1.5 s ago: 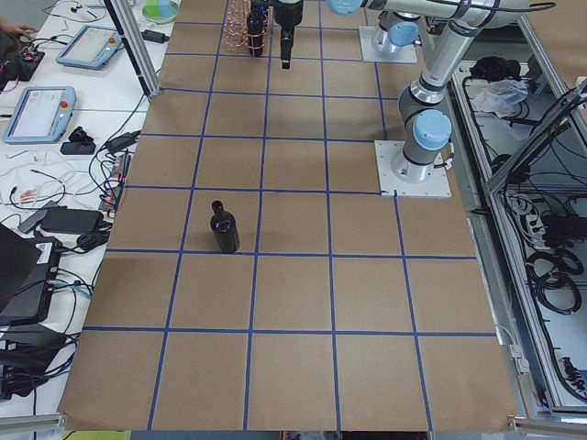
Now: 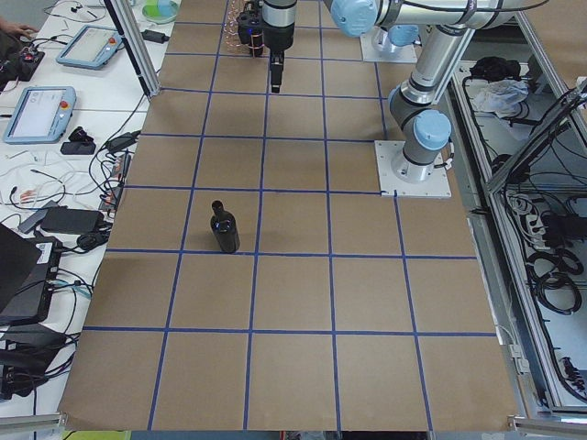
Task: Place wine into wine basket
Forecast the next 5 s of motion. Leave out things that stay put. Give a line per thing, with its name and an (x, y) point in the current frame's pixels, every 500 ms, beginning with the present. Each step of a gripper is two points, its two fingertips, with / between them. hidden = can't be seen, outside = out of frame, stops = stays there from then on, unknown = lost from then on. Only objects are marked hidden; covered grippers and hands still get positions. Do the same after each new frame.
dark wine bottle: (225, 229) (225, 229) (225, 229) (225, 229) (225, 229) (225, 229) (225, 229) (224, 227) (222, 222) (222, 206) (234, 176)
robot's left gripper: (273, 99)/(274, 77) (255, 137)/(260, 114) (241, 172)/(249, 147) (227, 206)/(235, 179) (219, 218)/(224, 190) (216, 223)/(219, 195) (217, 224)/(220, 199) (215, 219)/(217, 209) (213, 212)/(215, 202) (215, 165)/(217, 156) (232, 123)/(232, 114)

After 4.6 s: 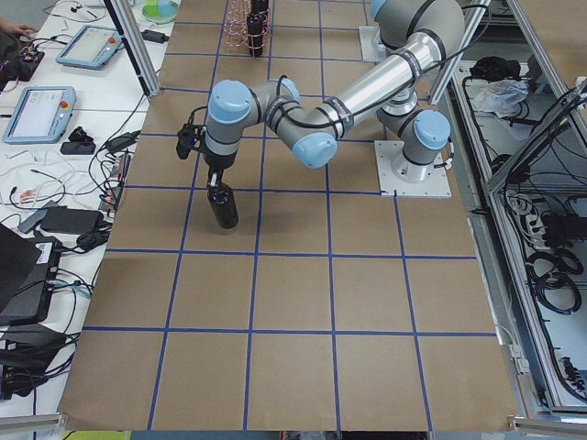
dark wine bottle: (222, 203) (238, 168) (254, 133) (269, 99) (274, 96) (278, 96) (282, 95) (291, 97) stops
robot's left gripper: (217, 154)/(219, 145) (236, 115)/(236, 107) (257, 88)/(256, 80) (264, 77)/(264, 71) (268, 75)/(268, 69) (273, 78)/(273, 72) (275, 78)/(275, 72) (280, 81)/(280, 74) (283, 79)/(283, 65) (280, 62)/(278, 44) (267, 68)/(265, 48)

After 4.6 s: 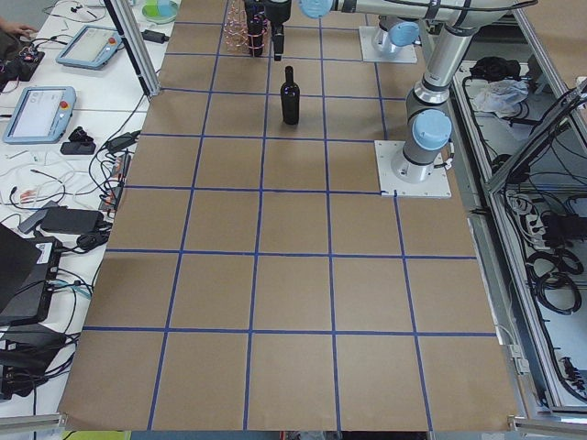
robot's left gripper: (278, 60)/(276, 42) (266, 69)/(264, 50) (267, 70)/(265, 50) (272, 67)/(272, 47) (273, 67)/(274, 48) (273, 70)/(273, 52) (272, 80)/(273, 61) (275, 96)/(274, 77) stops
robot's right gripper: outside outside (282, 13)/(289, 1) (292, 38)/(300, 24) (292, 47)/(299, 33) (290, 51)/(297, 37) (288, 63)/(295, 49) (285, 78)/(291, 62) (286, 83)/(291, 68) (289, 84)/(293, 72) (291, 82)/(293, 76)

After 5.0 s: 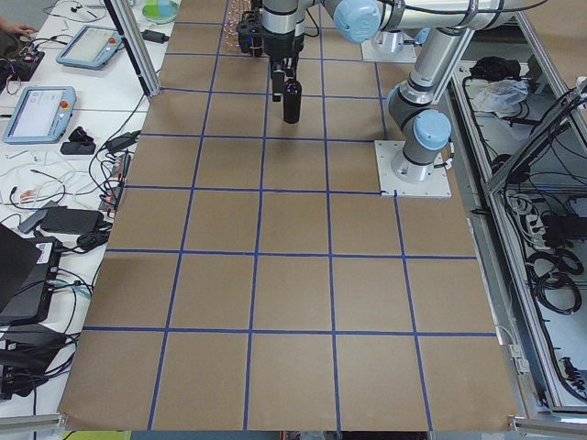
robot's left gripper: (276, 101)/(275, 80) (276, 100)/(274, 80) (275, 91)/(275, 71) (277, 68)/(280, 49) (279, 61)/(284, 43) (267, 62)/(272, 45) (265, 63)/(269, 46) stops
robot's right gripper: (291, 82)/(293, 76) (289, 70)/(291, 64) (280, 17)/(281, 12) outside outside outside outside outside outside outside outside

